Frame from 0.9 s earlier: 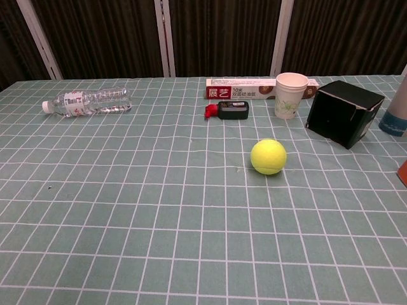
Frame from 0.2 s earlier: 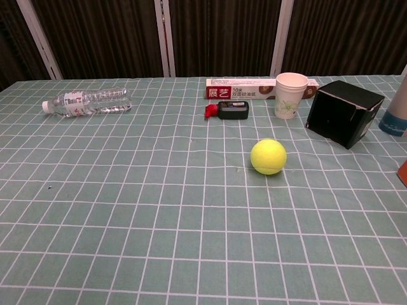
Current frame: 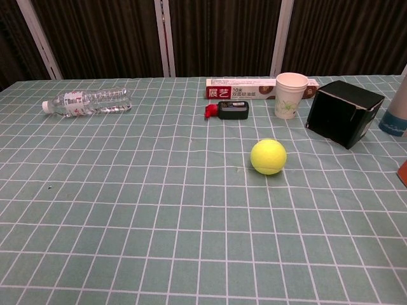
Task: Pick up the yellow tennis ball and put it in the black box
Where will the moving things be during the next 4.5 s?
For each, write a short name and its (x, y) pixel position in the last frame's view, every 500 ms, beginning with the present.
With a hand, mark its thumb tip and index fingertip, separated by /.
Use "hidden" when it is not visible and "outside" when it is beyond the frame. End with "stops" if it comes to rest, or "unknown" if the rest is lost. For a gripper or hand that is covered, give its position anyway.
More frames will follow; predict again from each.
yellow tennis ball: (268, 157) (268, 157) (268, 157) (270, 154) (279, 148) (300, 136) (325, 125) (340, 113) (344, 111) (345, 111)
black box: (345, 114) (345, 114) (345, 114) (345, 114) (345, 114) (345, 114) (345, 114) (353, 108) stops
black five-fingered robot hand: outside (375, 229)/(324, 186) (290, 210)/(264, 184) (281, 186)/(260, 186) (282, 166)/(260, 179) (300, 154)/(274, 162) (325, 141)/(301, 149) (343, 128)/(324, 135) (352, 135)/(319, 137) (391, 135)/(360, 137)

